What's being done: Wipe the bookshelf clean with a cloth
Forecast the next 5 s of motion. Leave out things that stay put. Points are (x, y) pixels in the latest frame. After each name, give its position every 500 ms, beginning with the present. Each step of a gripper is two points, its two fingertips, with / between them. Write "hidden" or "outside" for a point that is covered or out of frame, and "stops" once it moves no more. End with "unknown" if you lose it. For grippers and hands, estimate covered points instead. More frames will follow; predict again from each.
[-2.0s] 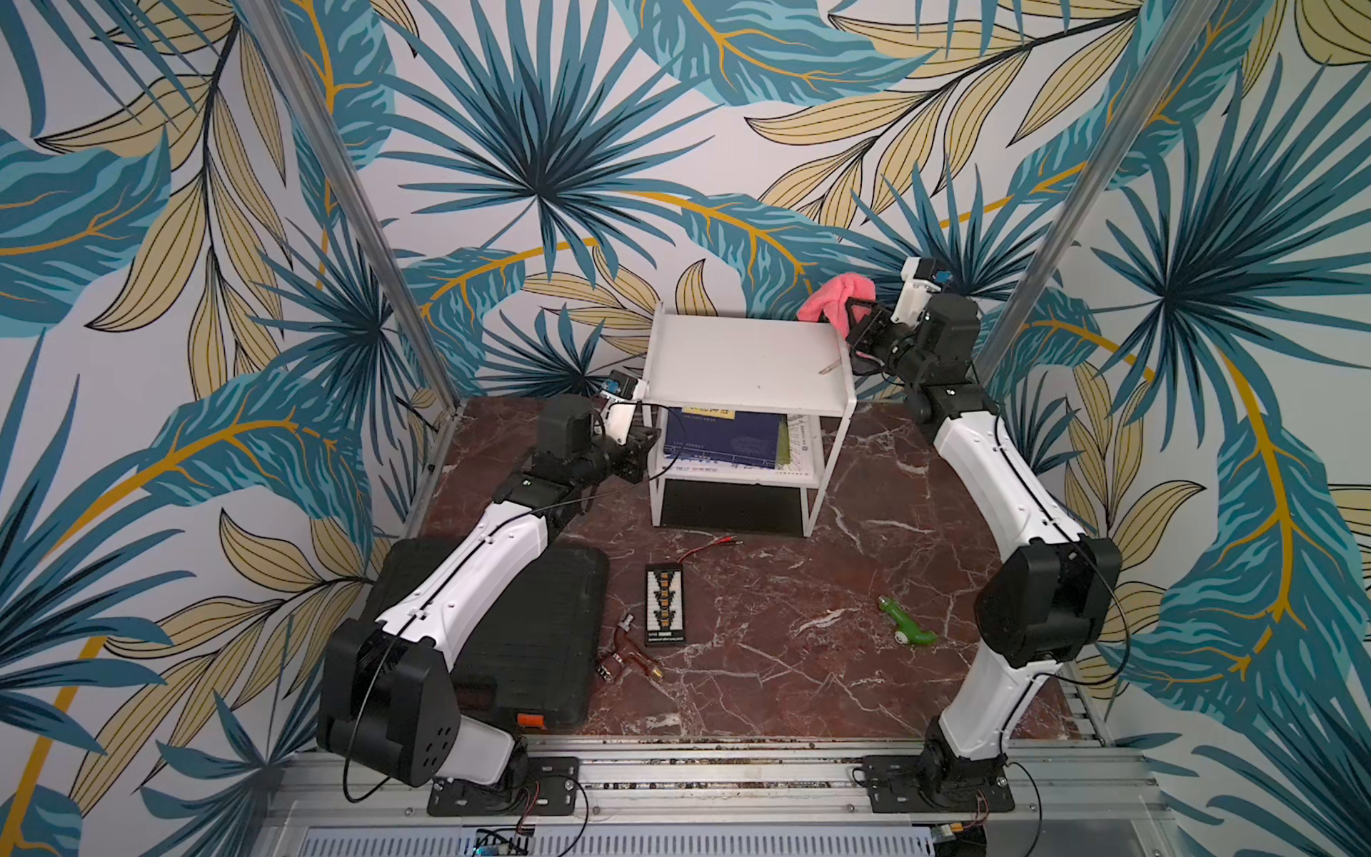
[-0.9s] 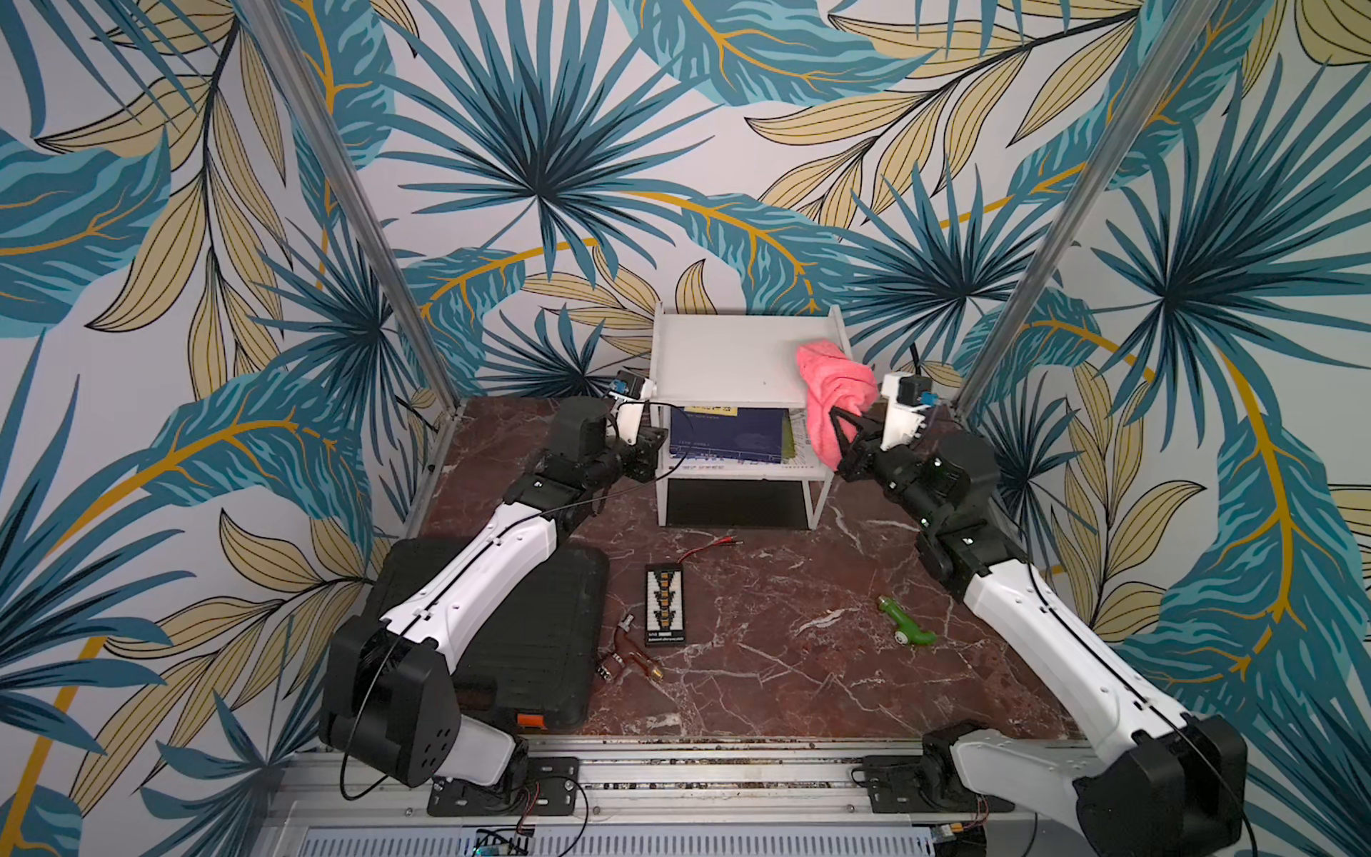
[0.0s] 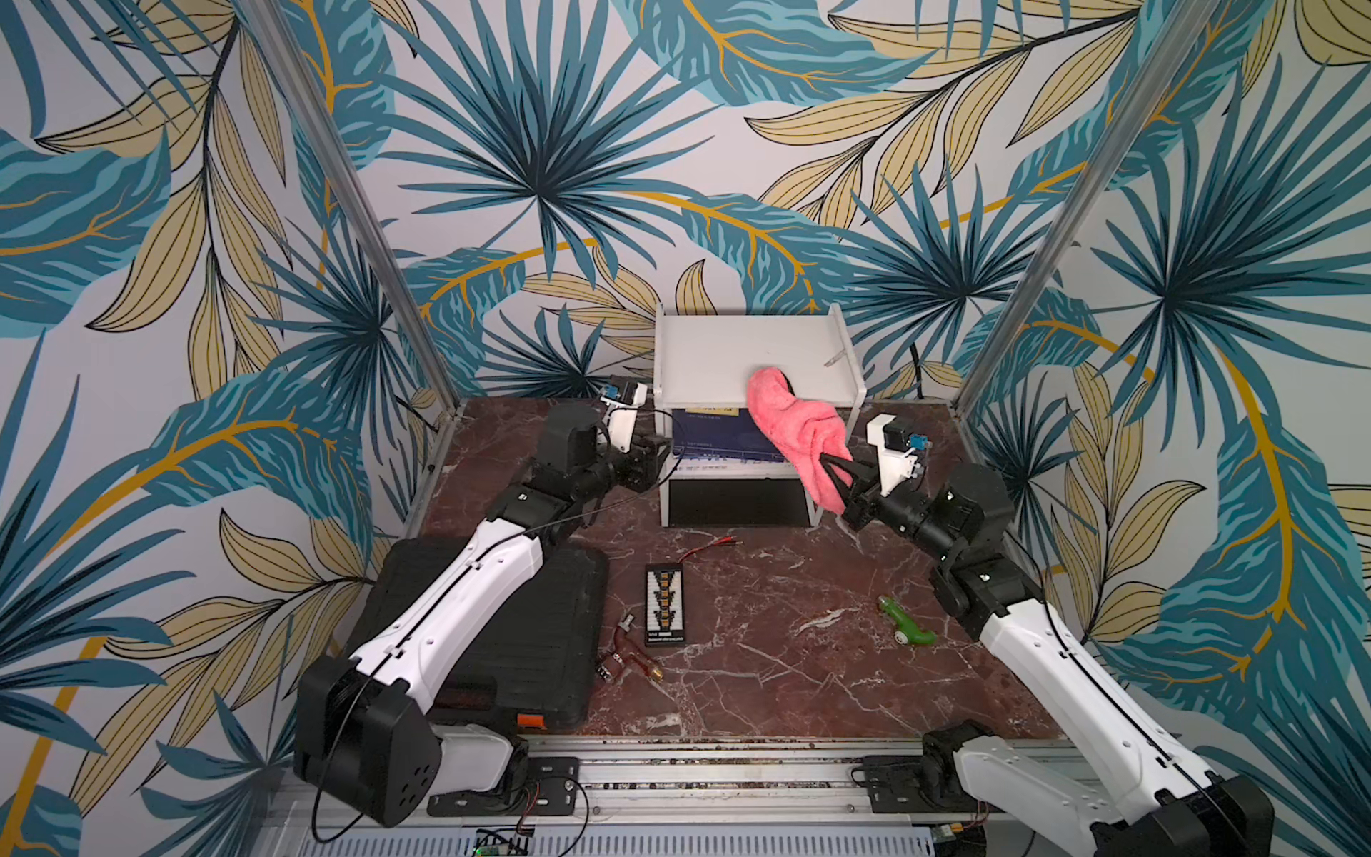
pink cloth: (803, 435) (765, 480) (770, 482) (693, 467) (649, 404) (649, 420) (616, 391) (627, 364) (631, 327) (625, 309) (685, 296)
robot's left gripper: (649, 435)/(674, 444) (717, 487)/(740, 525) (794, 504)/(797, 508) (650, 478)/(654, 479) (648, 451)/(652, 451) (653, 473)/(657, 473) (636, 389)/(639, 389) (648, 344)/(650, 344) (653, 326)/(655, 326) (639, 322)/(642, 323) (679, 308)/(682, 308)
robot's right gripper: (819, 458)/(821, 456) (780, 489)/(781, 485) (784, 484)/(787, 477) (840, 448)/(891, 446) (816, 413)/(862, 408) (808, 413)/(850, 406) (809, 416)/(851, 408) (806, 416)/(846, 409) (799, 417)/(835, 409) (801, 422)/(837, 415) (804, 429)/(841, 422)

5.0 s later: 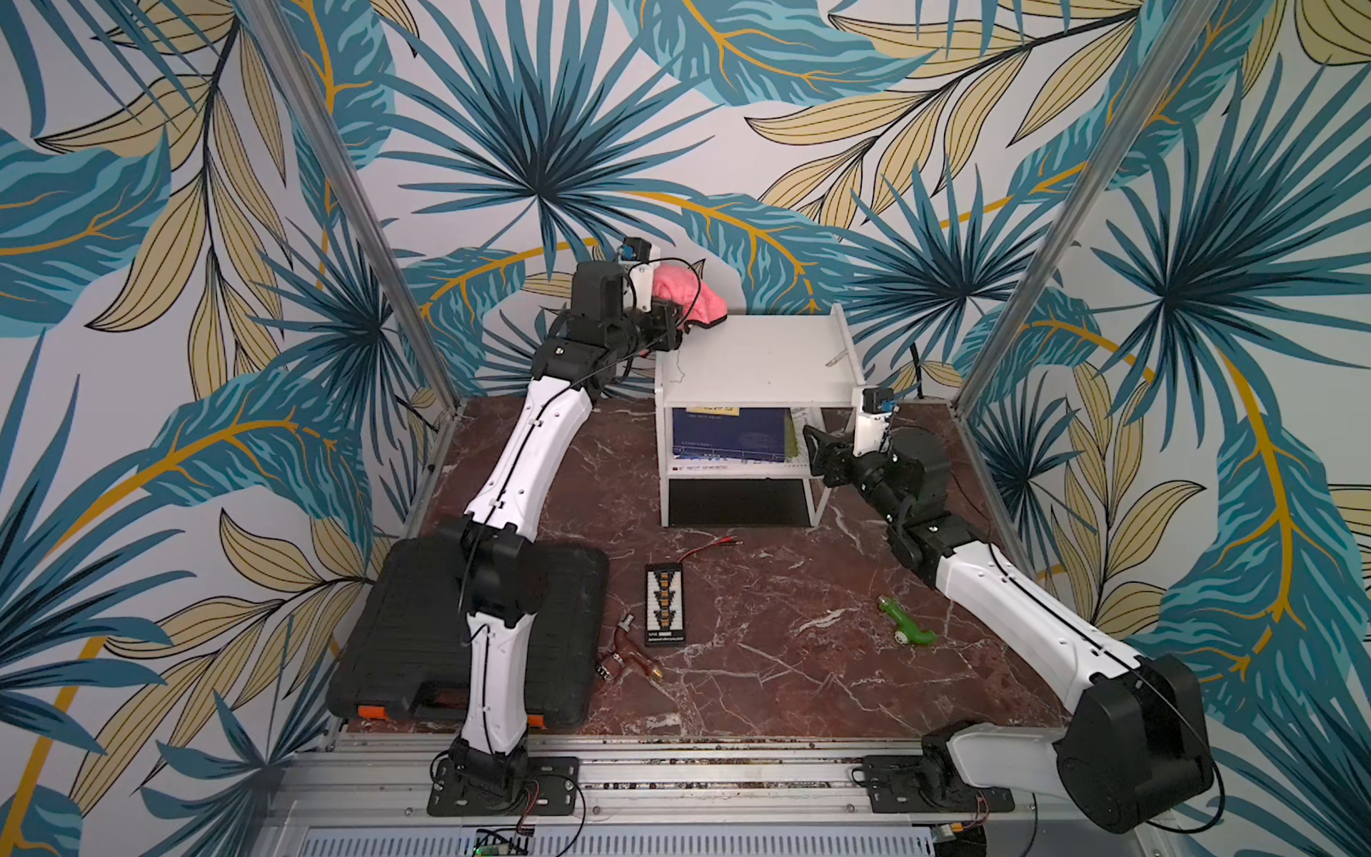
pink cloth: (685, 296) (683, 336) (682, 384) (687, 450) (734, 334) (711, 354) (719, 325) (716, 308) (740, 324) (759, 345) (785, 365)
robot's left gripper: (679, 308)/(682, 308) (677, 344)/(681, 345) (654, 411)/(658, 412) (669, 467)/(673, 468) (726, 349)/(730, 351) (679, 367)/(684, 369) (699, 334)/(703, 336) (698, 316)/(702, 316) (792, 348)/(796, 349) (698, 329)/(703, 330) (746, 377)/(750, 379)

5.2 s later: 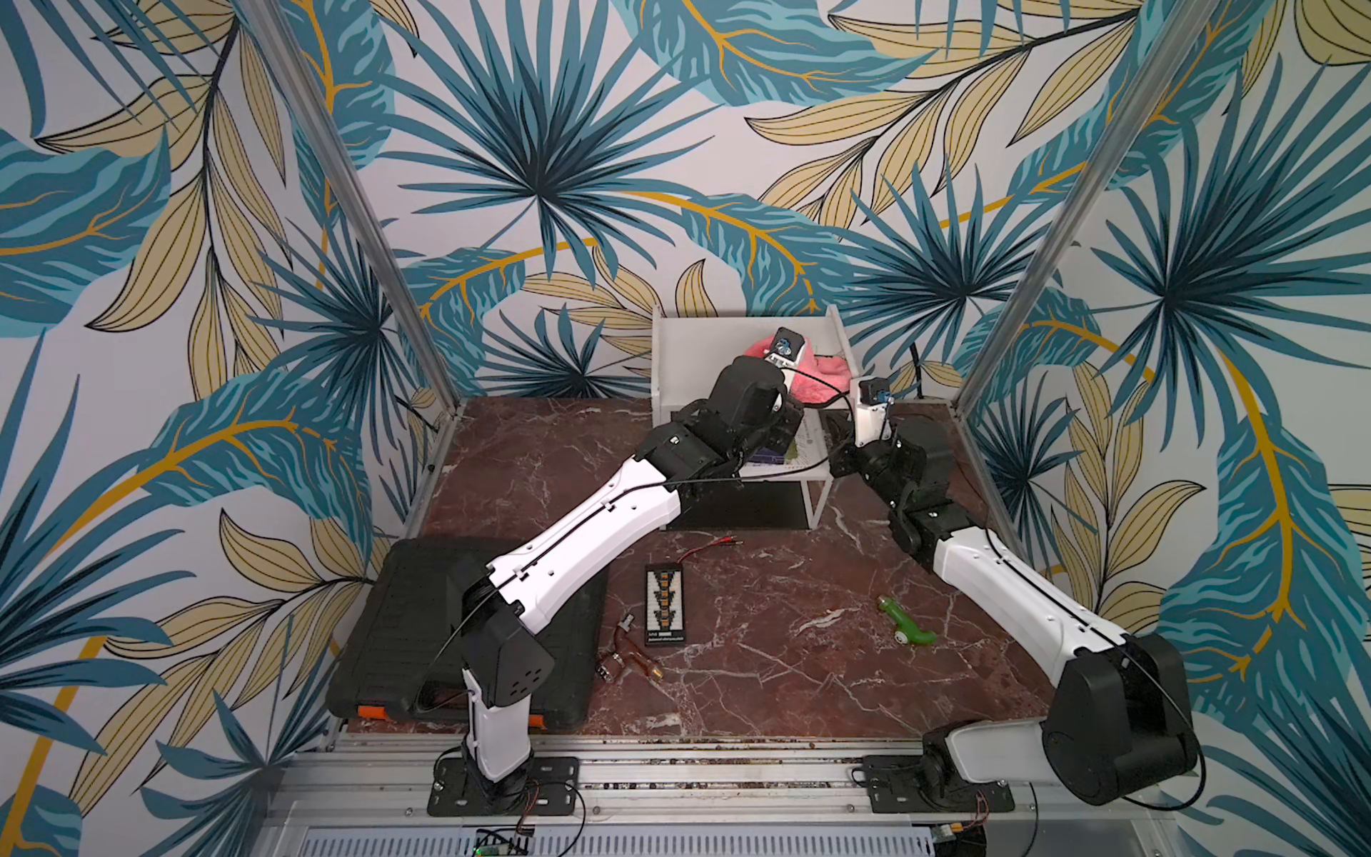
pink cloth: (803, 375) (791, 390) (763, 393) (726, 388) (716, 378) (709, 373) (746, 369) (771, 344) (801, 336) (694, 373) (668, 443)
robot's left gripper: (780, 392)/(784, 394) (766, 406)/(770, 408) (714, 401)/(718, 402) (664, 406)/(669, 407) (660, 402)/(665, 403) (755, 405)/(759, 406) (759, 382)/(763, 383) (686, 340)/(690, 340) (791, 349)/(795, 350) (677, 391)/(682, 392) (655, 464)/(659, 464)
robot's right gripper: (826, 415)/(832, 414) (826, 411)/(831, 409) (822, 414)/(833, 410) (817, 449)/(852, 435) (798, 450)/(833, 435) (807, 447)/(842, 439) (806, 445)/(843, 439) (807, 443)/(844, 438) (807, 443)/(844, 437) (819, 437)/(859, 434) (826, 438)/(868, 437)

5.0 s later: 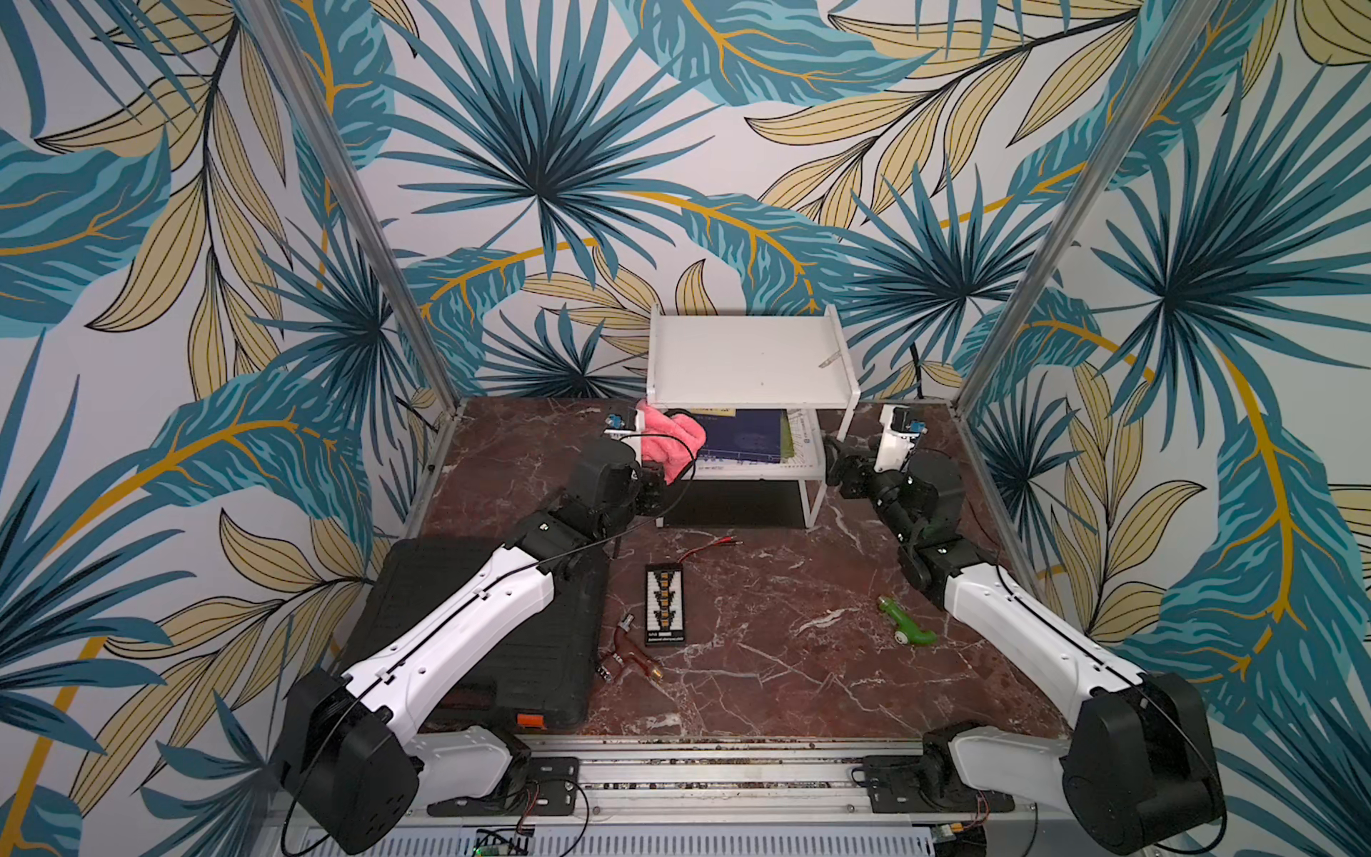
pink cloth: (668, 443) (630, 468) (642, 408) (671, 329) (647, 336) (624, 332) (631, 346) (625, 405) (659, 458) (739, 476) (752, 393)
robot's left gripper: (655, 464)/(659, 464) (633, 473)/(637, 472) (636, 363)/(640, 363) (671, 326)/(675, 327) (645, 331)/(649, 332) (646, 337)/(648, 336) (648, 333)/(651, 333) (643, 436)/(647, 437) (663, 465)/(667, 467) (740, 480)/(743, 483) (661, 467)/(697, 474)
robot's right gripper: (826, 438)/(868, 437) (826, 434)/(868, 434) (826, 437)/(868, 438) (831, 434)/(873, 435) (833, 434)/(875, 434) (830, 432)/(872, 433) (808, 431)/(847, 428) (806, 441)/(845, 432) (779, 473)/(809, 442) (729, 498)/(733, 470) (745, 353)/(749, 350)

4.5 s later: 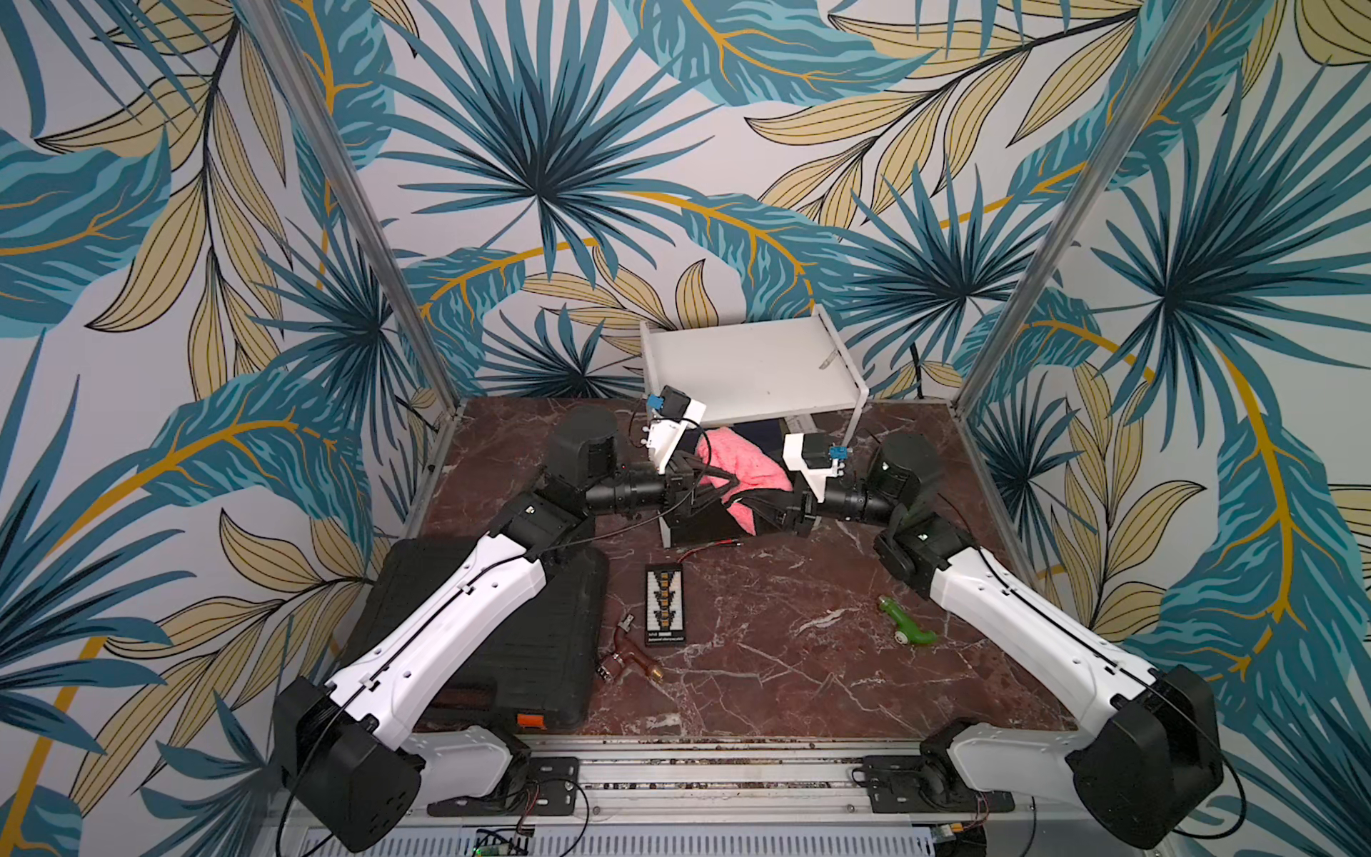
pink cloth: (739, 476) (752, 393) (787, 366) (827, 369) (828, 335) (838, 387) (807, 533) (799, 586) (807, 584) (810, 603) (814, 624)
robot's left gripper: (740, 480)/(743, 483) (662, 467)/(697, 474) (617, 449)/(659, 451) (620, 444)/(657, 448) (631, 435)/(662, 442) (614, 441)/(652, 449) (519, 495)/(574, 484) (465, 538)/(524, 512) (471, 541)/(530, 516) (755, 551)/(790, 593) (791, 561)/(826, 597)
robot's right gripper: (729, 498)/(734, 469) (745, 353)/(749, 350) (804, 360)/(809, 358) (837, 378)/(842, 377) (828, 339)/(833, 337) (818, 369)/(823, 367) (794, 532)/(807, 527) (824, 536)/(877, 524) (790, 560)/(819, 569) (793, 529)/(816, 544) (844, 512)/(879, 532)

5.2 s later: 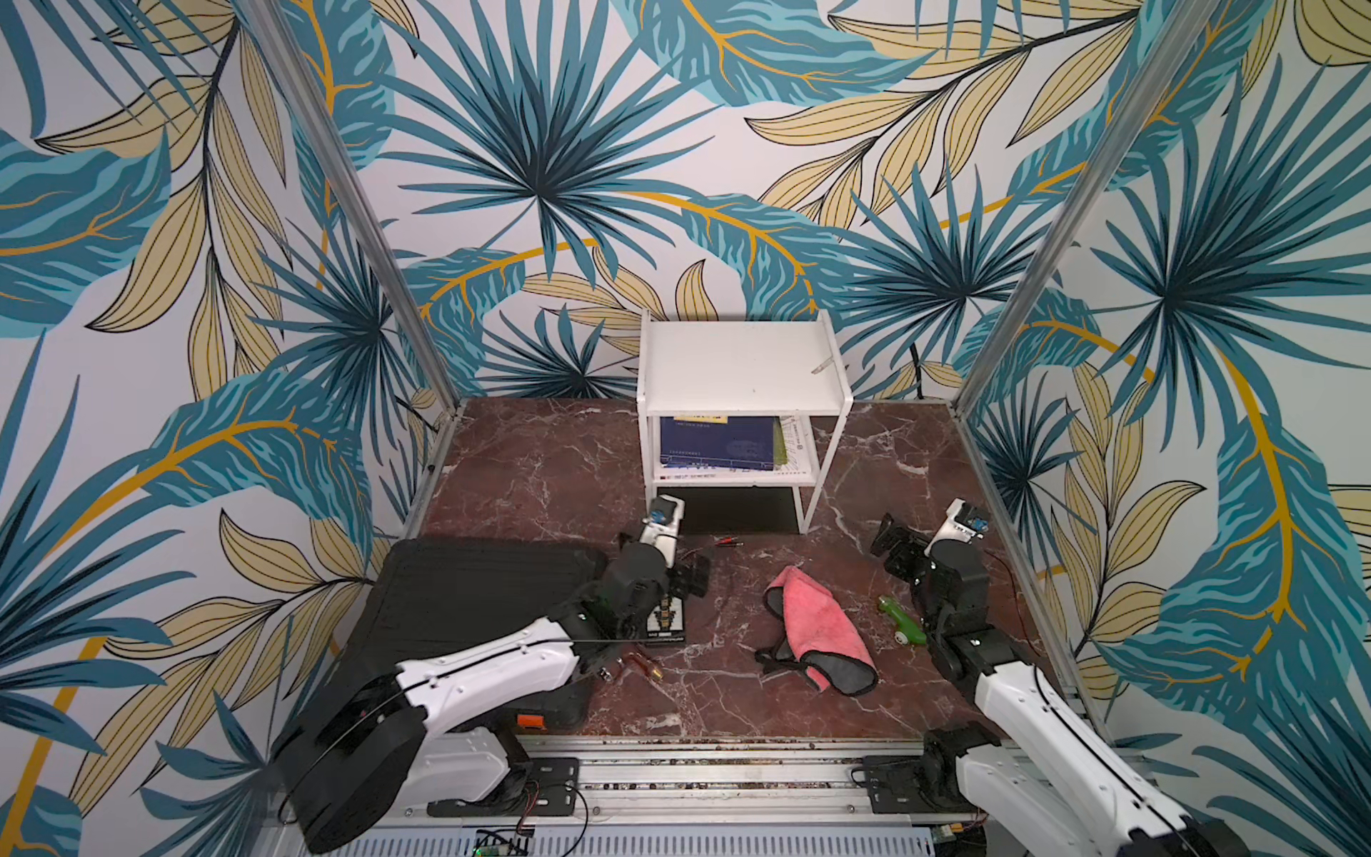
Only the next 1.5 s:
robot's left gripper: (659, 525)/(713, 544) (512, 529)/(568, 525) (525, 507)/(580, 507) (521, 505)/(575, 508)

